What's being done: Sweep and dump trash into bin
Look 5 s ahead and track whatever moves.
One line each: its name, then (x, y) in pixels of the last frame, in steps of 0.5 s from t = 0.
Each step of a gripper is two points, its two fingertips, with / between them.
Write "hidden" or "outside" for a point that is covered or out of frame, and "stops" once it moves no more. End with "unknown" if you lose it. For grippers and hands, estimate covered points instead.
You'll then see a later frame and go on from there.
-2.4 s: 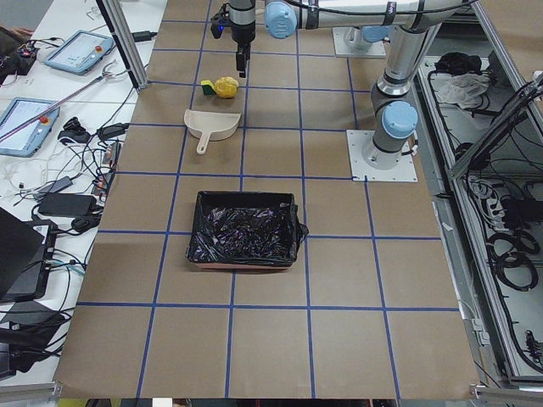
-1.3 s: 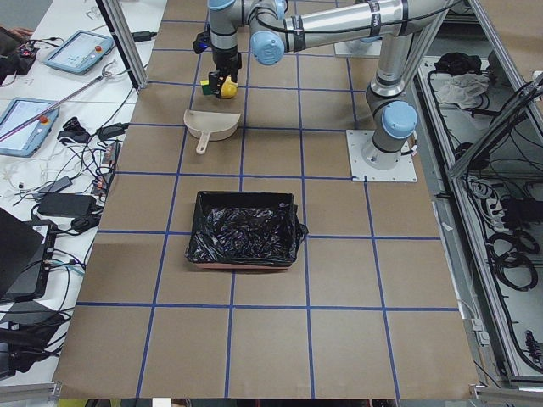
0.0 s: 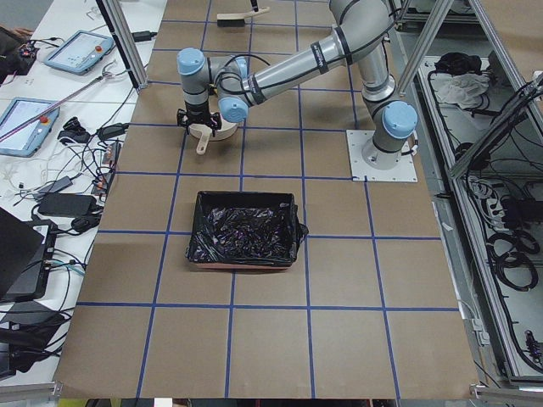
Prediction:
beige hand brush with black bristles: (237, 18) (237, 18) (237, 18) (237, 17) (237, 15) (237, 13) (237, 16) (236, 25) (236, 34) (235, 50) (235, 59)
robot's left gripper: (190, 134)/(214, 135) (194, 142)/(217, 143) (194, 144)/(217, 144) (196, 148)/(218, 147) (200, 150)/(215, 149) (205, 151)/(211, 151) stops
robot's right gripper: (256, 16)/(255, 5) (260, 18)/(258, 8) (264, 21)/(262, 12) (264, 22)/(263, 15) (263, 19)/(262, 17) (263, 16)/(263, 13) (265, 11)/(265, 8) (266, 16)/(266, 12) (266, 38)/(266, 34) (264, 55)/(265, 50) (265, 61)/(265, 56)

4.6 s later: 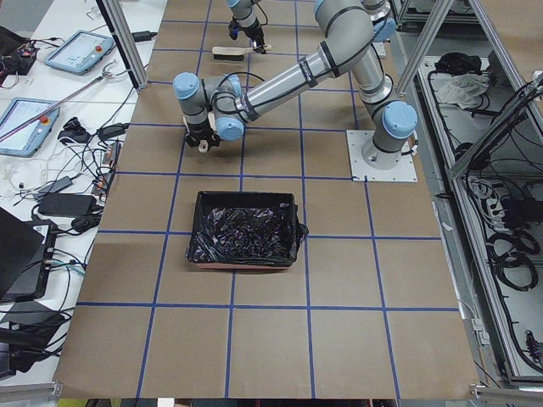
beige hand brush with black bristles: (235, 53) (235, 60) (235, 65) (234, 69) (233, 73) hidden hidden hidden hidden hidden hidden
robot's right gripper: (264, 57)/(265, 52) (265, 63)/(265, 58) (265, 67)/(265, 62) (265, 70)/(265, 65) (263, 79)/(264, 74) (264, 86)/(265, 82) (264, 91)/(265, 86) (263, 96)/(264, 92) (261, 100)/(262, 95) (261, 102)/(262, 97) (261, 105)/(262, 101)

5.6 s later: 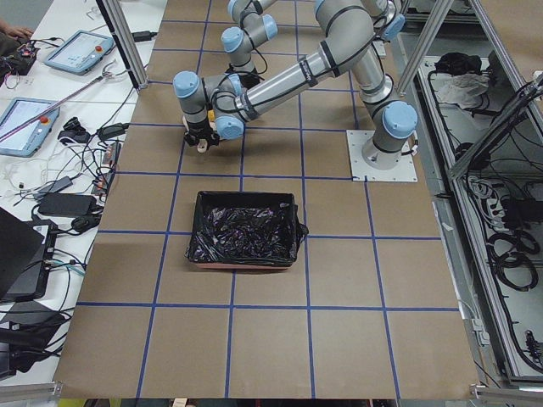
beige hand brush with black bristles: hidden hidden hidden hidden (235, 114) (234, 112) (232, 108) (227, 100) (221, 90) (215, 79) (212, 75)
robot's left gripper: (206, 150)/(208, 150) (206, 150)/(208, 150) (206, 149)/(208, 149) (206, 148)/(208, 148) (206, 144)/(208, 144) (206, 142)/(208, 142) stops
robot's right gripper: (260, 110)/(261, 105) (260, 114)/(261, 109) (261, 116)/(262, 112) (262, 118)/(263, 114) (261, 120)/(262, 117) (261, 121)/(263, 118) (261, 120)/(263, 117) (261, 117)/(262, 114) (257, 105)/(258, 102) (249, 89)/(250, 85) (240, 78)/(241, 74)

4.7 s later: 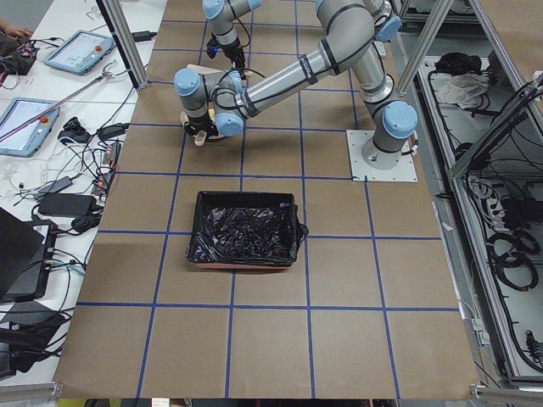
beige hand brush with black bristles: (212, 75) (211, 76) (211, 77) (211, 81) (213, 86) hidden hidden hidden hidden hidden hidden
robot's right gripper: (245, 83)/(246, 79) (237, 77)/(238, 73) (234, 79)/(234, 74) (239, 82)/(239, 78) (243, 88)/(243, 84) (248, 94)/(248, 90) (251, 102)/(252, 98) (253, 111)/(254, 108) (253, 116)/(254, 113) stops

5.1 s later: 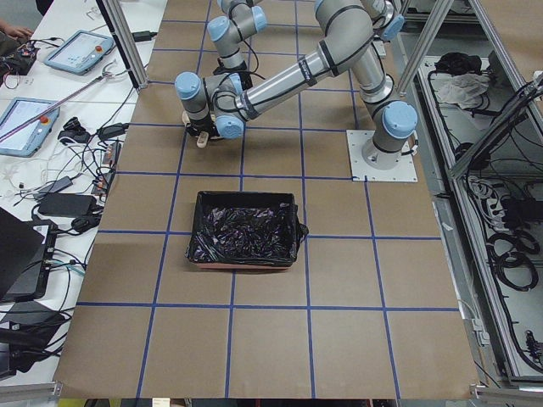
beige dustpan: (210, 120) (210, 120) (208, 122) (205, 124) (202, 126) (204, 140) (205, 156) (216, 177) (232, 201) (241, 223) (246, 233)
green and yellow sponge: hidden hidden hidden hidden hidden hidden (194, 145) (205, 159) (222, 182) (231, 204) (239, 214)
orange-yellow toy potato: (210, 117) (210, 117) (209, 120) (208, 123) (206, 126) hidden hidden hidden (234, 207) (240, 226) (239, 233)
robot's left gripper: (208, 139)/(210, 139) (208, 139)/(210, 139) (208, 137)/(210, 137) (208, 136)/(210, 136) (206, 143)/(209, 143) (206, 150)/(208, 150) (215, 169)/(217, 168) (232, 195)/(235, 194) (244, 222)/(247, 222) (252, 248)/(255, 248) (249, 254)/(252, 254)
robot's right gripper: (253, 112)/(254, 108) (253, 101)/(254, 97) (249, 79)/(250, 75) (253, 50)/(254, 47) (257, 28)/(257, 24) (261, 13)/(261, 10) (259, 12)/(259, 9) (258, 16)/(258, 12) (259, 19)/(259, 16) (258, 20)/(258, 16) (255, 21)/(255, 13)

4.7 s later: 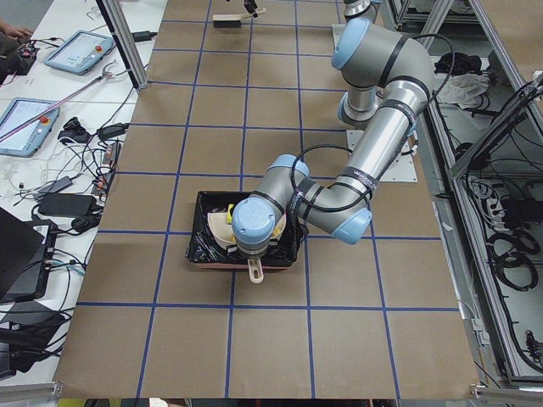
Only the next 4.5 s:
beige dustpan: (244, 233) (247, 233) (249, 233) (251, 233) (247, 230) (237, 211) (222, 180) (213, 156) (210, 135) (207, 117)
green and yellow sponge: (235, 214) (242, 213) (249, 213) (257, 213) stops
orange-yellow toy potato: (243, 236) (235, 230) (227, 224) (219, 218) stops
pale yellow toy croissant: (268, 226) (267, 223) (265, 220) (264, 216) (256, 217) stops
robot's left gripper: (252, 255)/(255, 254) (247, 251)/(250, 250) (247, 248)/(250, 248) (245, 251)/(248, 251) (240, 248)/(243, 248) (234, 238)/(237, 238) (221, 202)/(224, 202) (207, 162)/(210, 162) (204, 145)/(206, 144) (205, 134)/(207, 134)
robot's right gripper: (256, 21)/(256, 14) (255, 21)/(255, 12) (252, 11)/(252, 0) outside outside outside outside outside outside outside

